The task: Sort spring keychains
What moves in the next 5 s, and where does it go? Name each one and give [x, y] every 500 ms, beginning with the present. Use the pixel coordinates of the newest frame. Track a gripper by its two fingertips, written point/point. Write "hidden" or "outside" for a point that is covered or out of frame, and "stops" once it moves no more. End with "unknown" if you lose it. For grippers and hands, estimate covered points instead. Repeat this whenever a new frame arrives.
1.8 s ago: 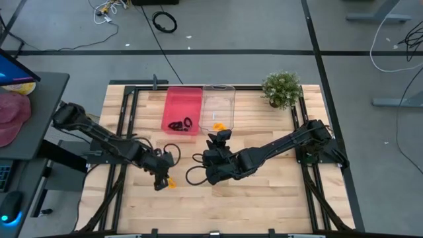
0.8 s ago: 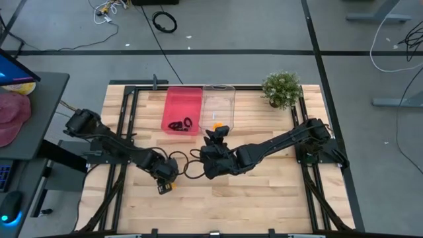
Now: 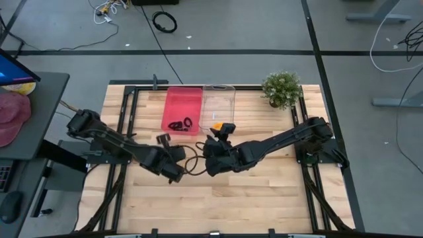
orange spring keychain: hidden hidden [193, 140] [195, 142] [198, 143] [201, 141] [209, 131] [220, 126] stops
robot's left gripper: [178, 153]/[178, 153] [182, 136]/[182, 136] [190, 137]/[190, 137] [192, 138]/[192, 138] [194, 140]/[194, 140] [194, 142]/[194, 142] stops
robot's right gripper: [208, 134]/[211, 128] [200, 155]/[201, 147] [199, 149]/[201, 141] [200, 146]/[202, 138] [198, 146]/[200, 140] [200, 142]/[201, 142] [212, 130]/[212, 129] [224, 121]/[224, 120] [222, 121]/[225, 117] stops

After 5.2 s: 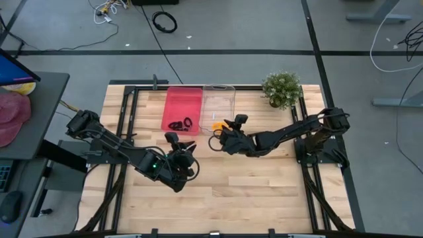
robot's left gripper: [194, 141]/[196, 144] [192, 138]/[193, 141] [183, 135]/[184, 138] [178, 132]/[178, 135] [175, 132]/[175, 135] [158, 129]/[158, 132] [157, 129]/[157, 132] [164, 131]/[164, 135] stops
robot's right gripper: [222, 124]/[225, 119] [219, 133]/[220, 127] [226, 133]/[226, 126] [232, 132]/[232, 125] [236, 130]/[236, 124] [269, 126]/[269, 119] [274, 126]/[275, 120] [265, 133]/[265, 127] stops

